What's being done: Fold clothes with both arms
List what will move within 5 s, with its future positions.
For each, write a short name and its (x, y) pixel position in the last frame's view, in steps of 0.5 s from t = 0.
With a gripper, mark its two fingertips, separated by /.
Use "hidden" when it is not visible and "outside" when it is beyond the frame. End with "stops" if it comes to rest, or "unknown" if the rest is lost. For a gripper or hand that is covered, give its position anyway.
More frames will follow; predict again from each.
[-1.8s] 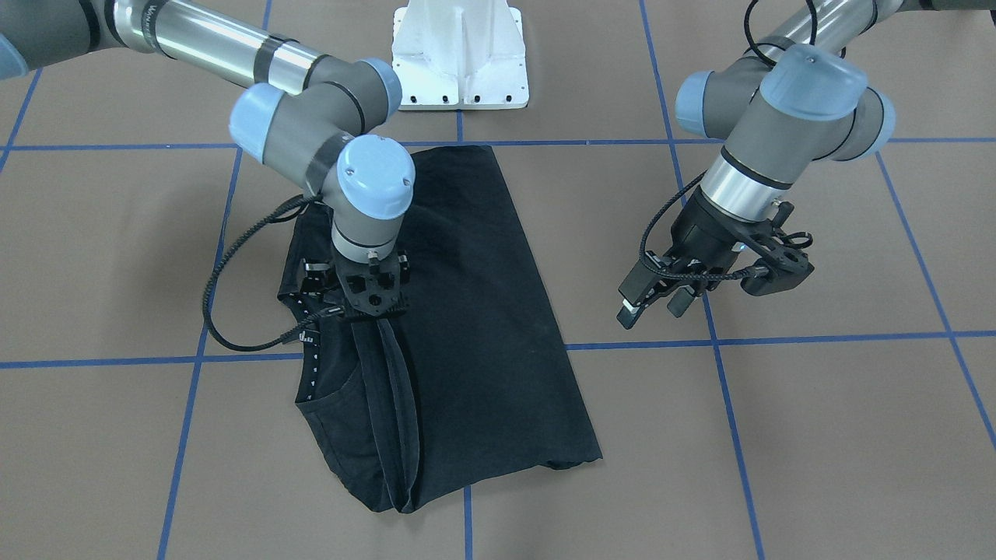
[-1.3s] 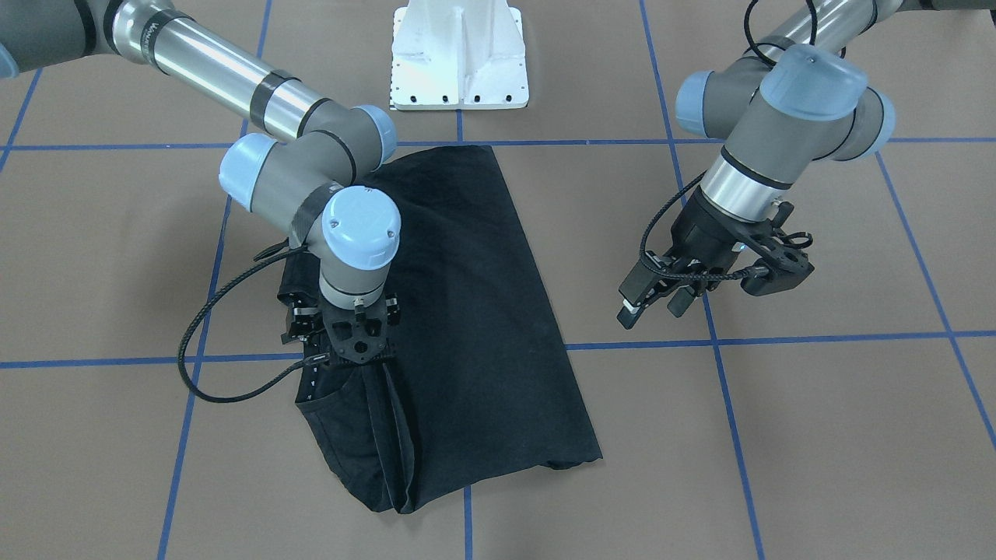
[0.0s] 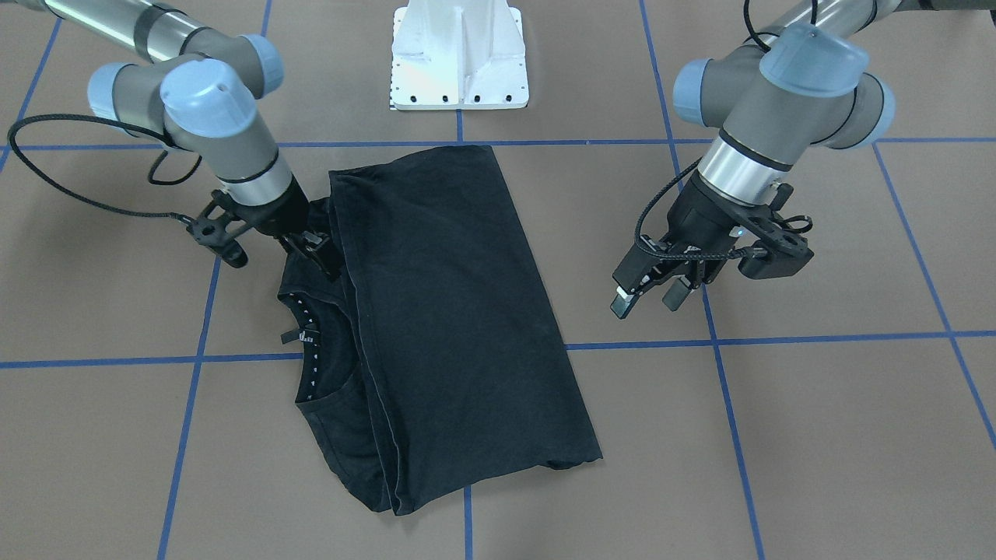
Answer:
black T-shirt: (437, 334) (437, 334) (437, 334) (437, 334) (437, 334) (437, 334) (437, 334) (437, 334) (435, 329) (434, 323) (431, 315)
robot's left gripper: (667, 308)/(619, 314) (664, 304)/(615, 308) (660, 301)/(610, 303) (660, 300)/(611, 302) (658, 299)/(609, 301) (657, 297)/(607, 299) (656, 295)/(607, 296) (663, 287)/(614, 287) (667, 281)/(619, 281) (661, 266)/(613, 263) (628, 227)/(583, 222)
robot's right gripper: (335, 278)/(296, 253) (322, 243)/(298, 216) (337, 216)/(310, 189) (346, 202)/(318, 177) (343, 208)/(317, 184) (344, 209)/(318, 187) (341, 212)/(317, 191) (334, 209)/(324, 200) (329, 204)/(328, 204) (333, 188)/(332, 187) (343, 159)/(342, 159)

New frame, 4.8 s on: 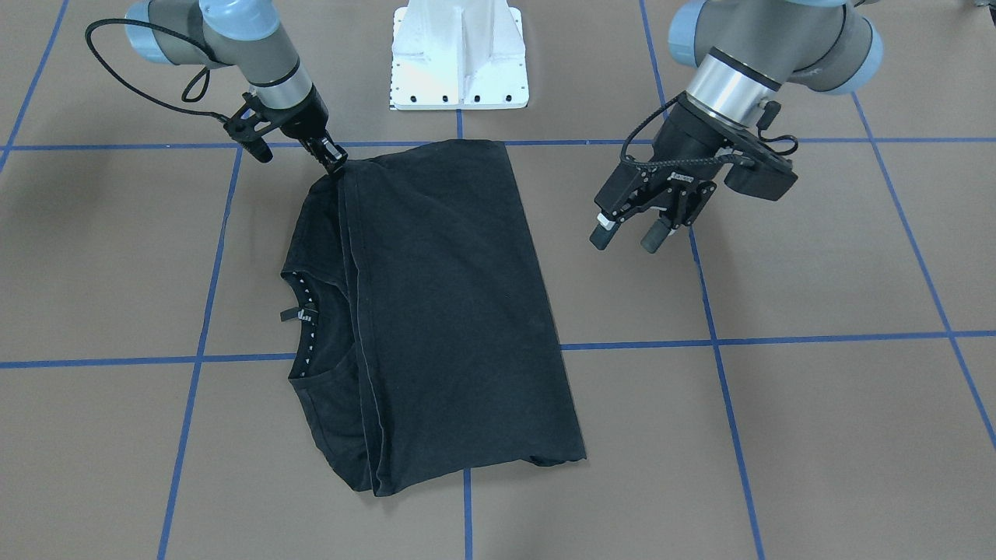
black T-shirt: (433, 320) (430, 309) (427, 298) (424, 287) stops
robot's left gripper: (644, 250)/(597, 246) (620, 191)/(580, 188) (577, 143)/(542, 147) (557, 129)/(522, 136) (543, 130)/(513, 137) (530, 135)/(504, 142) (525, 129)/(501, 136) (524, 129)/(502, 136) (523, 131)/(503, 137) (516, 133)/(509, 135) (511, 128)/(511, 128)
robot's right gripper: (340, 177)/(338, 176) (346, 147)/(345, 146) (355, 138)/(354, 137) (358, 136)/(357, 135) (357, 138)/(356, 137) stops

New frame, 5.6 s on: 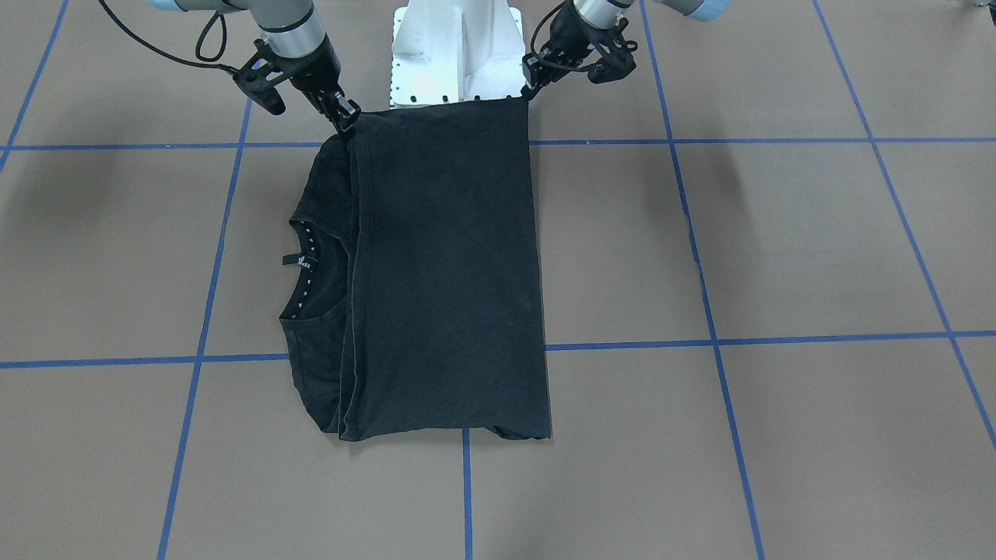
black T-shirt: (425, 275) (424, 292) (424, 309) (423, 324) (423, 338) stops
robot's left gripper: (524, 98)/(524, 98) (523, 96)/(523, 96) (534, 195)/(534, 195) (553, 287)/(553, 287) (564, 346)/(564, 346) (581, 407)/(569, 414) (614, 412)/(572, 434) (684, 387)/(630, 389) (848, 357)/(782, 340) outside/(936, 270) outside/(966, 219)
robot's right gripper: (349, 138)/(348, 137) (342, 130)/(341, 130) (338, 184)/(337, 183) (332, 269)/(331, 268) (320, 330)/(319, 329) (333, 391)/(322, 379) (351, 414)/(311, 373) (293, 398)/(240, 372) (136, 380)/(66, 379) outside outside

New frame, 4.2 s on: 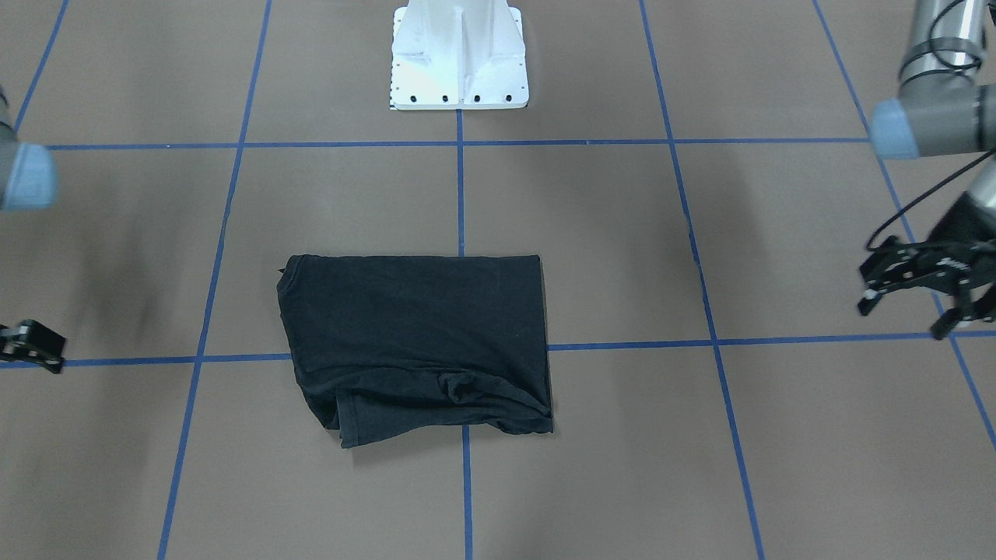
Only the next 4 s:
robot's left gripper: (921, 337)/(854, 315) outside/(956, 243) outside/(969, 215) outside/(994, 209) outside outside outside stops
robot's right gripper: (69, 370)/outside outside outside outside outside outside outside outside outside

